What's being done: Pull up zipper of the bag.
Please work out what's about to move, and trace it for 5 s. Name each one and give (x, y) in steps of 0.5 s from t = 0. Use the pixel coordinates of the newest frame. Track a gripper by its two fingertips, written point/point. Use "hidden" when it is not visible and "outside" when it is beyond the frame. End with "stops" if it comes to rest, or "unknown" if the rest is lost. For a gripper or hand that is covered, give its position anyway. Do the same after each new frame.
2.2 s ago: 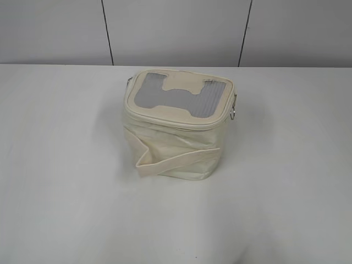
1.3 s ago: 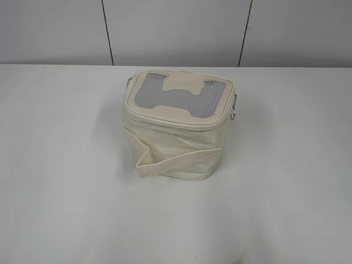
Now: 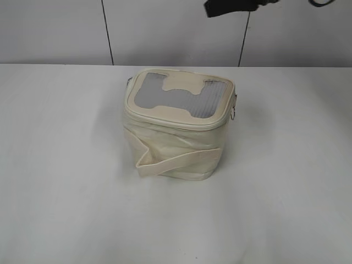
robot's left gripper: outside outside outside outside outside outside (73, 70)/(84, 75) (105, 94)/(112, 103) (122, 93)/(129, 103) (127, 87)/(135, 97) (130, 87)/(136, 93)
robot's right gripper: (203, 8)/(214, 4) (163, 46)/(170, 43) (170, 60)/(179, 58) (174, 68)/(183, 66) (180, 75)/(181, 75) stops

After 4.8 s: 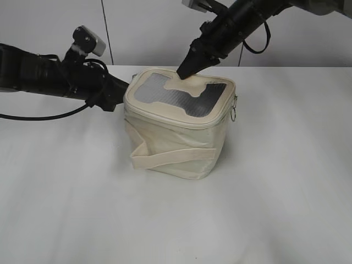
cream fabric bag: (178, 121) (178, 121) (178, 122) (176, 123) (174, 125) (174, 127) (174, 126) stops
metal ring zipper pull: (133, 81) (133, 80) (131, 83) (119, 91) (108, 98) (107, 111) (112, 113) (118, 101) (117, 103) (118, 103) (122, 100)
robot's left gripper: (130, 89)/(136, 95) (134, 87)/(135, 89) (130, 96)/(130, 96) (110, 98)/(110, 98) (94, 108)/(94, 108) (96, 125)/(96, 125) (95, 137)/(95, 137) (88, 163)/(88, 163) (79, 106)/(95, 118) (100, 104)/(114, 118) (113, 106)/(124, 120)
robot's right gripper: (179, 75)/(180, 74) (180, 75)/(181, 74) (179, 75)/(180, 74) (178, 74)/(179, 74) (171, 74)/(172, 74) (169, 74)/(171, 74) (168, 74)/(169, 74) (178, 72)/(179, 72) stops

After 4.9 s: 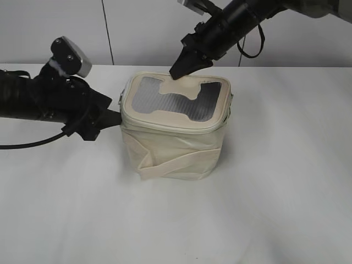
metal ring zipper pull: (121, 101) (124, 95) (124, 95) (124, 95) (125, 94) (121, 93) (116, 94) (116, 103) (121, 123) (131, 133) (158, 139)
metal ring zipper pull: (230, 107) (233, 107) (233, 107) (233, 107) (233, 107) (233, 107) (233, 107) (233, 107) (234, 104) (234, 100) (234, 99)
robot's left gripper: (110, 106)/(121, 120) (107, 113)/(116, 126) (117, 99)/(126, 112) (118, 95)/(127, 107) (123, 94)/(132, 105) (126, 99)/(127, 99) (112, 101)/(112, 101) (110, 111)/(110, 111) (124, 130)/(124, 130) (127, 139)/(127, 139) (149, 155)/(149, 155)

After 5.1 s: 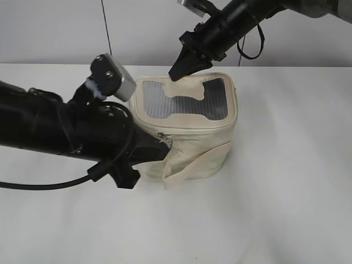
metal ring zipper pull: (165, 141) (181, 142) (170, 149) (169, 149) (168, 148) (169, 148) (169, 148) (169, 148) (169, 146) stops
robot's left gripper: (164, 151)/(164, 151) (181, 152)/(181, 152) (128, 105)/(140, 117) (172, 24)/(180, 27) (197, 62)/(204, 67) (202, 80)/(203, 81) (201, 80)/(202, 80) (201, 79)/(202, 80) (199, 78)/(200, 79) stops
robot's right gripper: (177, 73)/(178, 73) (177, 73)/(178, 73) (213, 37)/(223, 41) (260, 81)/(269, 85) (256, 102)/(265, 104) (256, 100)/(265, 102) (248, 108)/(257, 105) (233, 122)/(242, 116) (223, 115)/(232, 107) (220, 107)/(229, 101) (217, 105)/(217, 105)

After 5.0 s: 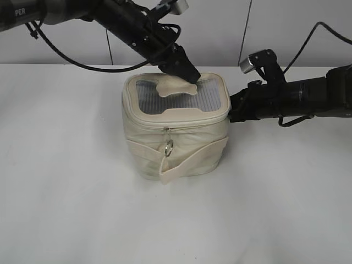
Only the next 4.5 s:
cream fabric bag: (175, 125) (178, 125) (180, 124) (184, 121) (191, 118) stops
metal ring zipper pull: (169, 144) (171, 144) (173, 145) (174, 140) (179, 133) (179, 137) stops
metal ring zipper pull: hidden hidden (239, 131) (202, 143) (188, 131) (193, 135) (189, 136) (185, 137) stops
robot's left gripper: (198, 78)/(199, 78) (199, 77)/(200, 78) (201, 76)/(202, 76) (211, 76)/(212, 76) (213, 69)/(214, 69) (204, 67)/(218, 67) (153, 25)/(165, 26) outside outside outside
robot's right gripper: (217, 106)/(217, 106) (237, 120)/(237, 120) (242, 143)/(242, 143) (198, 158)/(199, 157) (171, 141)/(172, 141) (203, 153)/(222, 151) (291, 166)/(318, 160) outside outside outside

